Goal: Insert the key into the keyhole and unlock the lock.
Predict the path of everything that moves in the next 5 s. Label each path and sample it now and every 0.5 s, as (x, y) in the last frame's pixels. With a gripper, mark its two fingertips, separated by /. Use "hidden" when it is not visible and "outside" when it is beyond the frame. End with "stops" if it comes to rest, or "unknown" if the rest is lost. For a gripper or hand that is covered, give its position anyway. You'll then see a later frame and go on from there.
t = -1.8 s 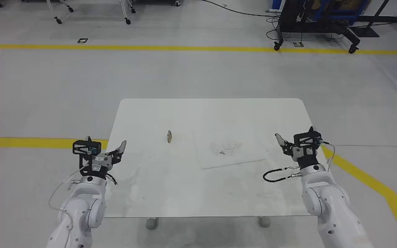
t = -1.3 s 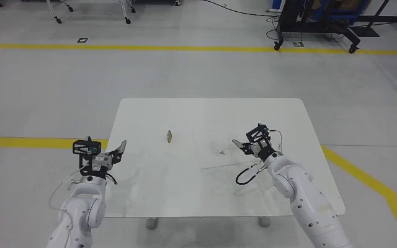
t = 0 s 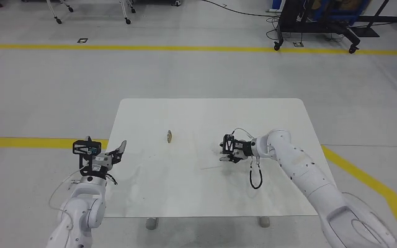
small metal key: (222, 153) (222, 150) (222, 148) (223, 146) (224, 145) (226, 143) (227, 141) (231, 135) (230, 138) (215, 133) (213, 132)
robot's left gripper: (90, 138)/(130, 142) (90, 138)/(130, 142) (90, 138)/(130, 142) (123, 126)/(161, 141) (187, 125)/(209, 154) (195, 130)/(213, 157) (193, 133)/(212, 157) (188, 117)/(212, 140) (174, 113)/(203, 136) (175, 118)/(195, 125) (189, 125)/(201, 128)
robot's right gripper: (220, 162)/(222, 145) (222, 152)/(222, 151) (223, 146)/(223, 145) (219, 145)/(219, 145) (225, 144)/(225, 144) (225, 144)/(226, 144) (227, 141)/(227, 140) (232, 135)/(232, 135) (230, 138)/(230, 138) (217, 132)/(217, 132) (216, 132)/(216, 132)

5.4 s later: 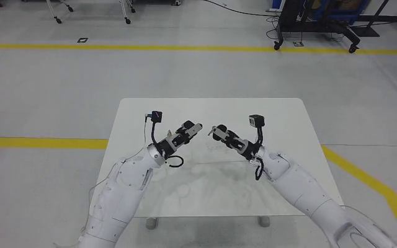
small metal key: (211, 131) (210, 132) (209, 132) (207, 132) (205, 131) (202, 129) (195, 125) (204, 148) (206, 149) (207, 149) (217, 141)
robot's left gripper: (194, 126)/(200, 126) (202, 128)/(207, 129) (208, 133)/(211, 134) (209, 133)/(209, 133) (207, 132)/(207, 132) (202, 127)/(202, 127) (195, 122)/(195, 122) (205, 144)/(205, 144) (208, 148)/(208, 148) stops
robot's right gripper: (214, 129)/(214, 129) (216, 127)/(216, 127) (210, 130)/(210, 130) (209, 132)/(209, 132) (209, 133)/(209, 133) (213, 133)/(208, 131) (221, 132)/(212, 129) (221, 138)/(217, 141) (210, 148)/(210, 149) (209, 150)/(208, 151) (207, 151)/(207, 151)

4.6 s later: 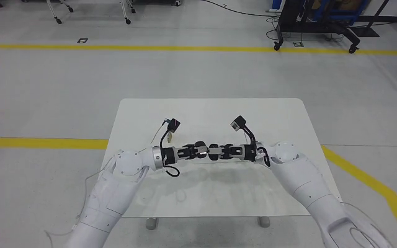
small metal key: (207, 149) (219, 139) (232, 128) (248, 117) (257, 111) (257, 111) (257, 111) (257, 111) (251, 111) (233, 113) (210, 118)
brass padlock: (169, 136) (169, 136) (169, 136) (169, 136) (169, 136) (170, 136) (173, 134) (180, 126) (186, 118) (188, 115) (190, 114)
robot's left gripper: (208, 148)/(208, 148) (208, 146)/(208, 146) (174, 117)/(185, 118) (154, 122)/(181, 127) (167, 131)/(178, 133) (168, 132)/(177, 134) (171, 132)/(172, 132) (178, 119)/(178, 118) (183, 113)/(183, 112) (185, 113)/(185, 113) (188, 115)/(188, 114)
robot's right gripper: (208, 150)/(208, 152) (207, 151)/(207, 151) (232, 129)/(231, 129) (260, 111)/(260, 111) (260, 111)/(260, 111) (260, 111)/(260, 111) (260, 111)/(260, 111) (260, 111)/(260, 111) (251, 113)/(251, 113) (238, 114)/(238, 114) (206, 116)/(206, 116)

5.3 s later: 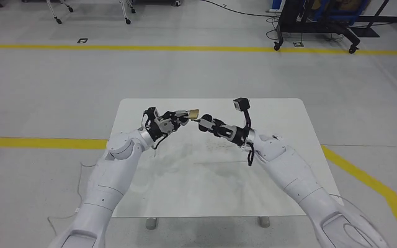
small metal key: (197, 120) (196, 116) (199, 108) (207, 105) (202, 111) (203, 112) (203, 114) (201, 117) (207, 114) (210, 117) (201, 136)
brass padlock: (192, 114) (194, 117) (194, 114) (199, 124) (203, 131) (202, 131) (199, 134) (192, 130) (192, 126) (192, 118) (195, 131)
robot's left gripper: (187, 111)/(187, 111) (192, 115)/(192, 115) (193, 117)/(192, 116) (198, 124)/(198, 124) (203, 136)/(203, 135) (199, 129)/(198, 128) (201, 137)/(201, 136) (192, 119)/(192, 119) (197, 120)/(197, 120) (195, 110)/(195, 110) (198, 127)/(198, 126)
robot's right gripper: (199, 120)/(199, 120) (197, 115)/(197, 115) (201, 108)/(201, 108) (220, 98)/(220, 98) (203, 111)/(203, 111) (206, 114)/(206, 114) (201, 115)/(201, 115) (208, 115)/(208, 115) (210, 113)/(210, 113) (215, 113)/(215, 113) (203, 138)/(203, 137)

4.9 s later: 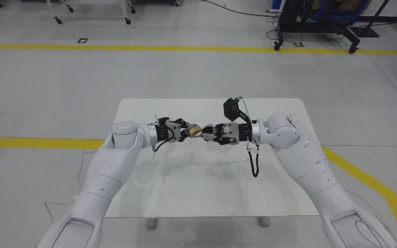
robot's left gripper: (198, 126)/(198, 126) (202, 131)/(202, 131) stops
robot's right gripper: (201, 136)/(201, 135) (208, 136)/(208, 135) (208, 135)/(208, 134) (208, 135)/(208, 135) (208, 135)/(208, 135) (208, 134)/(208, 134) (212, 131)/(212, 131) (210, 131)/(210, 131) stops

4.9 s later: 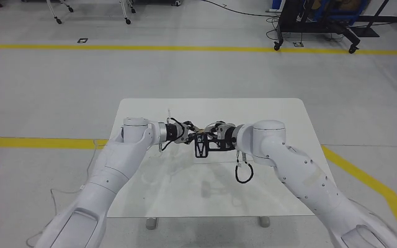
small metal key: (203, 132) (203, 132) (205, 131) (206, 132) (205, 135) (205, 135) (206, 135) (206, 132) (208, 126) (212, 125) (208, 124)
brass padlock: (198, 131) (198, 131) (198, 131) (199, 132) (199, 135) (199, 136) (200, 136) (200, 134) (202, 125) (205, 125) (197, 127)
robot's right gripper: (208, 133)/(208, 133) (209, 133)/(209, 132) (207, 133)/(207, 132) (208, 134)/(208, 134) (205, 136)/(205, 136) (205, 135)/(205, 134) (206, 136)/(206, 135) (207, 133)/(207, 133) (208, 129)/(208, 129) (213, 128)/(213, 128) (209, 125)/(209, 125)

